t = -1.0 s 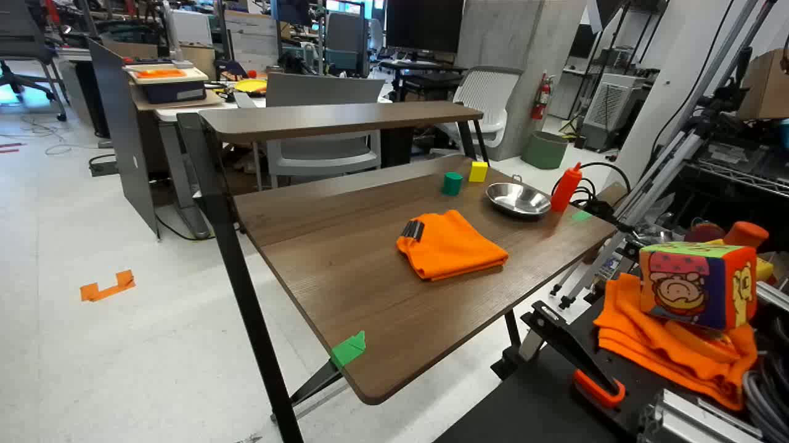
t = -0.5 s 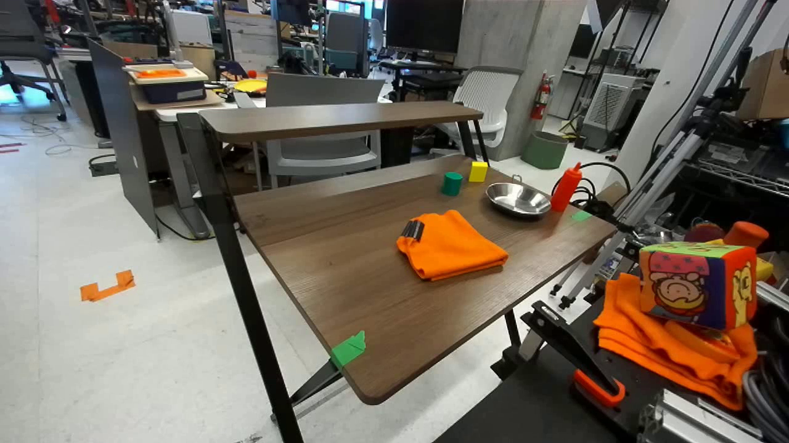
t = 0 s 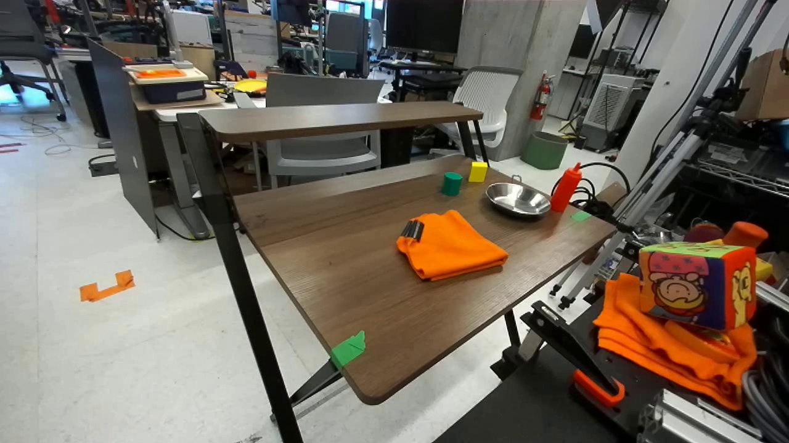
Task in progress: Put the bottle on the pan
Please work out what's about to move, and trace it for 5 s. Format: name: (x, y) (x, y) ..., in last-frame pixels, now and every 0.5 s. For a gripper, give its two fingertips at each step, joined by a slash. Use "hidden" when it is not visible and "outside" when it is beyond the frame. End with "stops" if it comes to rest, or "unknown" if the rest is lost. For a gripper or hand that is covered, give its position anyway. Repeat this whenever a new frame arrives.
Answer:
red squeeze bottle: (566, 188) (566, 188) (566, 188) (566, 188) (566, 188) (566, 188) (566, 188) (571, 185) (577, 181) (543, 150) (526, 152)
gripper: outside outside (688, 50)/(643, 51) (630, 111)/(593, 113) (600, 142)/(570, 147) (586, 161)/(562, 168) (569, 180)/(549, 188) (566, 188)/(557, 192) (576, 183)/(568, 187) (543, 144)/(533, 147) (523, 153)/(513, 156)

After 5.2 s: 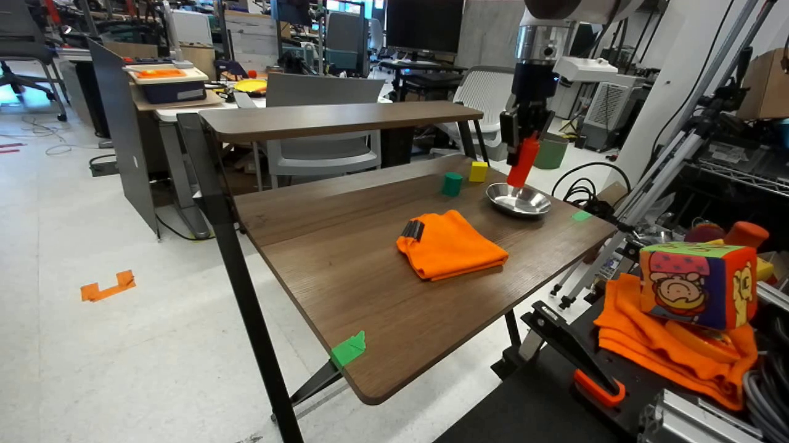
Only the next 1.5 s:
red squeeze bottle: (523, 160) (524, 170) (525, 179) (525, 186)
gripper: (523, 162)/(513, 165) (524, 177)/(514, 180) (525, 187)/(515, 190) (530, 178)/(510, 186)

